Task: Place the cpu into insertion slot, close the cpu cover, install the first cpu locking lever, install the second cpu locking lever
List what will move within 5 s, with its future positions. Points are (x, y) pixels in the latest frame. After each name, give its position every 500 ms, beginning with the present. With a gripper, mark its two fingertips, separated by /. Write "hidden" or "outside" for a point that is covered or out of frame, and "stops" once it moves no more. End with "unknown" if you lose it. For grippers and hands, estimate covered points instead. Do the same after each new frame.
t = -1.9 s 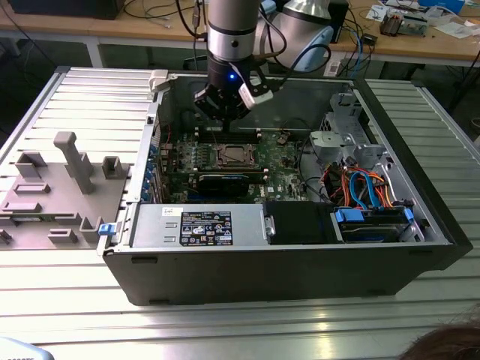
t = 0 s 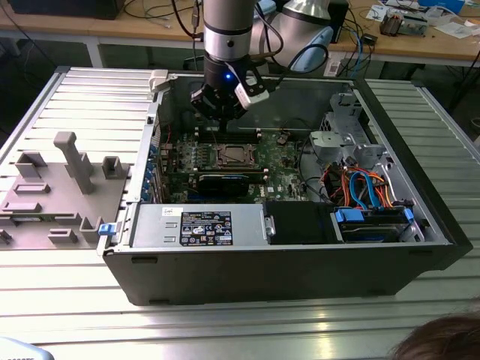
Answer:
gripper: (223, 138)/(223, 138) (222, 138)/(222, 138) (222, 138)/(222, 138) (221, 138)/(221, 138) (221, 138)/(220, 138) (220, 138)/(220, 138) (219, 138)/(219, 138) (218, 138)/(218, 138) (215, 138)/(215, 138) (208, 138)/(208, 138) (203, 137)/(202, 137)

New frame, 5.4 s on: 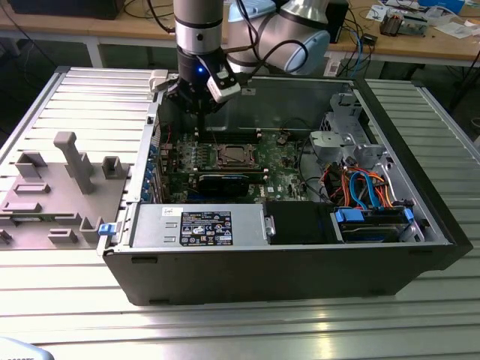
metal cpu locking lever: (215, 137) (215, 137) (215, 137) (215, 136) (216, 136) (217, 136) (217, 135) (218, 135) (218, 135) (222, 135) (226, 136)
gripper: (202, 133)/(202, 133) (203, 130)/(203, 130) (206, 130)/(206, 130) (209, 130)/(208, 130) (210, 131)/(210, 131) (212, 131)/(212, 131) (214, 132)/(214, 132) (215, 133)/(214, 133) stops

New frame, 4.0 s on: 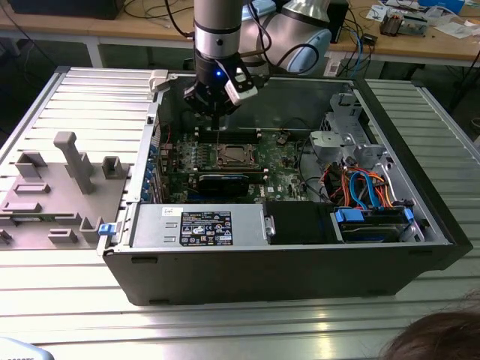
metal cpu locking lever: (218, 135) (222, 135) (226, 136) (230, 136) stops

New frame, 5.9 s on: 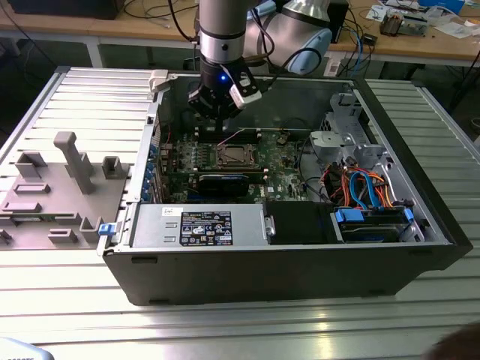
gripper: (220, 136)/(219, 136) (220, 137)/(220, 137) (220, 137)/(220, 137) (220, 138)/(220, 138) (221, 138)/(221, 138) (221, 139)/(221, 139) (222, 140)/(222, 140) (225, 141)/(225, 141) (228, 143)/(228, 143) (230, 144)/(229, 145) (233, 147)/(232, 147)

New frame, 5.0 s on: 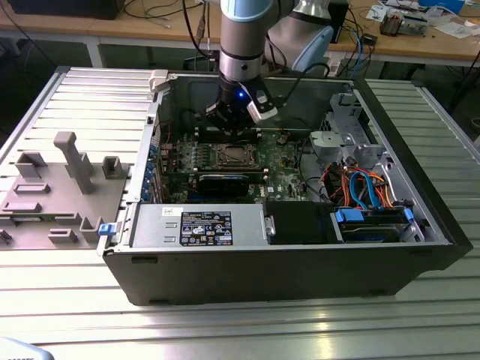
gripper: (233, 147)/(232, 147) (236, 148)/(236, 148) (237, 149)/(237, 149) (239, 150)/(239, 150) (243, 150)/(243, 150) (245, 149)/(244, 149) (245, 148)/(245, 148) (245, 147)/(245, 147) (245, 153)/(245, 153) (246, 156)/(245, 156) (246, 159)/(246, 159)

